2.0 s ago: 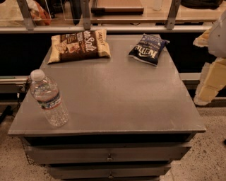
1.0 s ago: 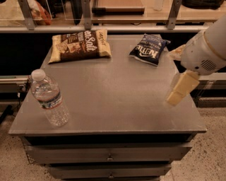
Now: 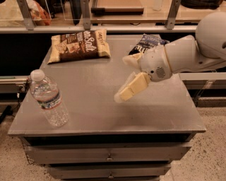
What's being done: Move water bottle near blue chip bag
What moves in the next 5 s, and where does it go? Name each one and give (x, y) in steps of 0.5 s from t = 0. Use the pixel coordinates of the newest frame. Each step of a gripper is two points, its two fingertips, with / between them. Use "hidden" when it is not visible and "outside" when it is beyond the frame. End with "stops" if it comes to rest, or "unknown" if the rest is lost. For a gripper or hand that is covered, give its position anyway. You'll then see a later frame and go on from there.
clear plastic water bottle: (49, 99) (49, 99) (49, 99) (49, 99) (49, 99) (50, 99) (52, 96) (79, 78) (98, 65) (112, 58) (137, 44)
robot gripper: (117, 99)/(124, 59) (96, 108)/(107, 64) (75, 118)/(89, 68) (56, 122)/(72, 69) (38, 126)/(57, 72) (31, 120)/(45, 79) (32, 109)/(43, 84) (63, 86)/(72, 66) (82, 74)/(90, 53) (97, 67)/(105, 48) (125, 53)/(132, 35)

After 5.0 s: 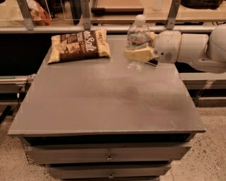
clear plastic water bottle: (137, 44) (157, 33) (177, 30) (179, 35) (181, 38) (178, 43) (177, 44) (176, 44) (176, 43) (172, 43) (171, 43)
robot gripper: (125, 53)/(132, 35) (143, 40)/(151, 24) (161, 35)/(171, 22) (163, 38)/(173, 27) (166, 39)/(175, 30) (165, 43)/(174, 35) (163, 44)/(172, 36) (163, 44)/(172, 36) (161, 47)/(172, 36) (153, 55)/(171, 39) (150, 60)/(170, 40)

